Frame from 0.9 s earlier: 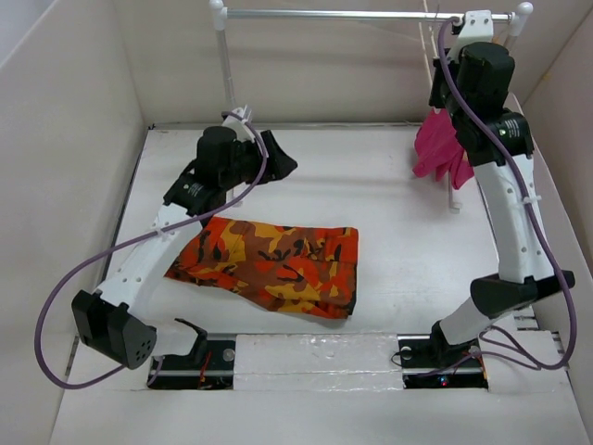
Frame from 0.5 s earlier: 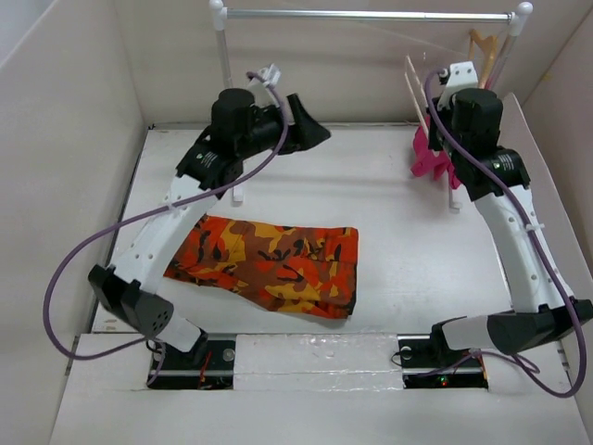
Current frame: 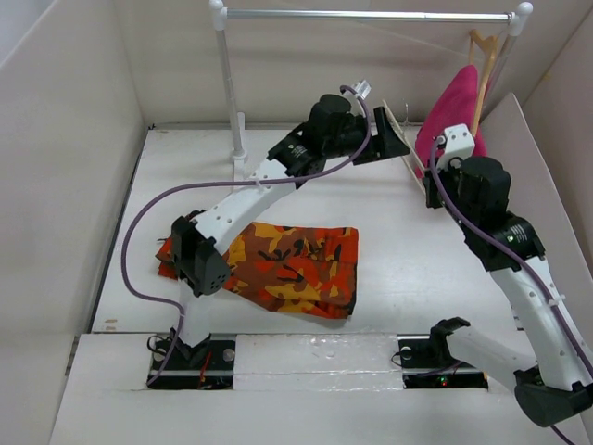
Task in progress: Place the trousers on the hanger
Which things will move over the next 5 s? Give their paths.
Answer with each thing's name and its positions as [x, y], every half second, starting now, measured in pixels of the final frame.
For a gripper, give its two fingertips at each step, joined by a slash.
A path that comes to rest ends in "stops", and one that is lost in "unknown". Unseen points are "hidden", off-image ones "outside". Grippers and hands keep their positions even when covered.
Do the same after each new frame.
orange camouflage trousers: [271, 265] [271, 265] [271, 265] [271, 265] [271, 265] [271, 265] [278, 262] [301, 254] [328, 249] [338, 246] [347, 247]
cream plastic hanger: [406, 148] [403, 170] [392, 194] [372, 263] [353, 275] [351, 275] [349, 272] [339, 265] [324, 264] [326, 254] [341, 243]
robot's left gripper: [387, 153]/[408, 148] [403, 169]/[418, 165] [388, 208]/[390, 207] [370, 273]/[372, 272] [355, 278]/[358, 278] [353, 281]/[356, 281] [352, 282]/[354, 281] [337, 273]/[339, 272] [315, 268]/[318, 267] [328, 246]/[331, 246] [338, 243]/[341, 243]
robot's right gripper: [426, 175]/[426, 175] [416, 192]/[416, 192] [398, 230]/[424, 218] [387, 261]/[387, 261] [360, 265]/[361, 265] [349, 267]/[357, 264] [348, 269]/[348, 269] [394, 237]/[394, 237] [423, 232]/[423, 232] [419, 247]/[419, 247] [402, 238]/[420, 233]

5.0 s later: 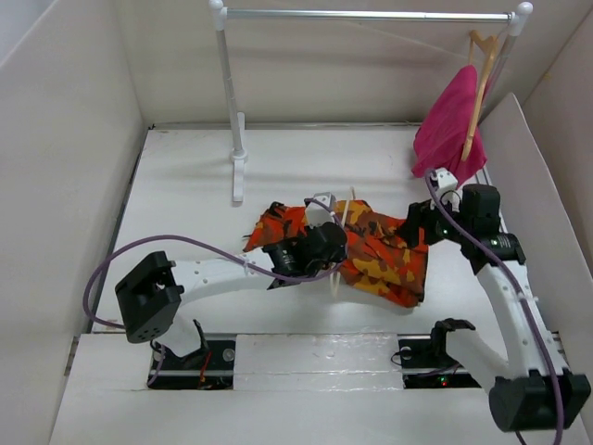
orange camouflage trousers: [348, 248] [352, 243] [339, 229] [320, 203] [326, 203] [339, 212] [370, 178] [413, 118] [421, 124] [410, 114] [410, 111]
cream plastic hanger: [343, 243] [349, 236] [343, 224] [333, 195] [336, 174] [346, 159] [376, 118] [435, 57] [450, 63] [441, 72] [433, 72]
robot's left gripper: [342, 240]/[344, 240] [350, 234]/[353, 234] [348, 233]/[351, 233] [341, 224]/[344, 223] [338, 185]/[359, 182] [294, 166]/[311, 161] [294, 186]/[312, 181] [291, 201]/[309, 197] [290, 208]/[310, 203] [288, 218]/[320, 212] [280, 219]/[313, 209]
robot's right gripper: [397, 232]/[414, 226] [337, 284]/[348, 273] [319, 268]/[329, 263] [326, 264]/[327, 264] [344, 217]/[346, 217] [369, 175]/[369, 175] [413, 110]/[413, 110] [461, 62]/[461, 62] [470, 68]/[470, 68] [451, 88]/[480, 96] [429, 146]/[460, 137]

